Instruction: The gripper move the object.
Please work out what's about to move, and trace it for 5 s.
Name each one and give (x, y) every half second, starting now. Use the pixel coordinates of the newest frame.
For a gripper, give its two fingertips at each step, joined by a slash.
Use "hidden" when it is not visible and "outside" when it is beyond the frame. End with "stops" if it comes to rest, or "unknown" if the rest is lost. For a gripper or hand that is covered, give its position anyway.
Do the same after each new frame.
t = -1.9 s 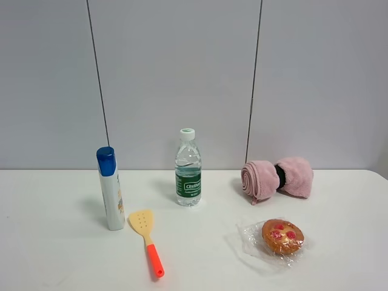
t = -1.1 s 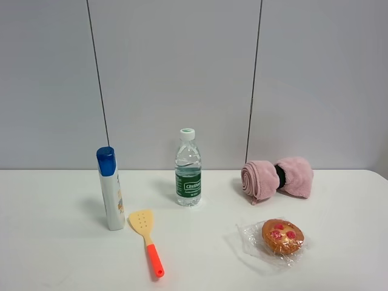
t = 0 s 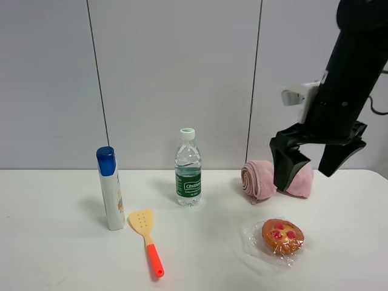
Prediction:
plastic-wrapped pastry with red toppings: (283, 236) (283, 236) (283, 236) (283, 237) (283, 237) (283, 238) (282, 238) (282, 238) (224, 170) (135, 143) (105, 210)
black robot gripper: (281, 190)/(326, 176) (271, 226)/(313, 208) (264, 242)/(303, 221) (265, 249)/(303, 225) (265, 255)/(304, 229) (266, 261)/(304, 233) (267, 257)/(298, 231) (267, 253)/(294, 228) (206, 182)/(236, 161) (111, 156)/(146, 134) (83, 231)/(111, 200)

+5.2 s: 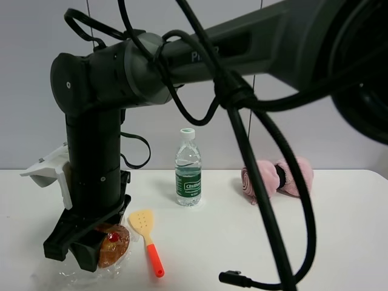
plastic-wrapped pastry with red toppings: (108, 246) (106, 242) (109, 249) (102, 252) (100, 257) (99, 259) stops
black robot gripper: (89, 270)/(111, 235) (89, 264)/(108, 231) (94, 272)/(111, 238) (88, 275)/(104, 240) (87, 281)/(102, 245) (84, 286)/(104, 242) (79, 272)/(102, 229) (99, 186)/(126, 149) (129, 78)/(160, 50) (194, 99)/(219, 66) outside

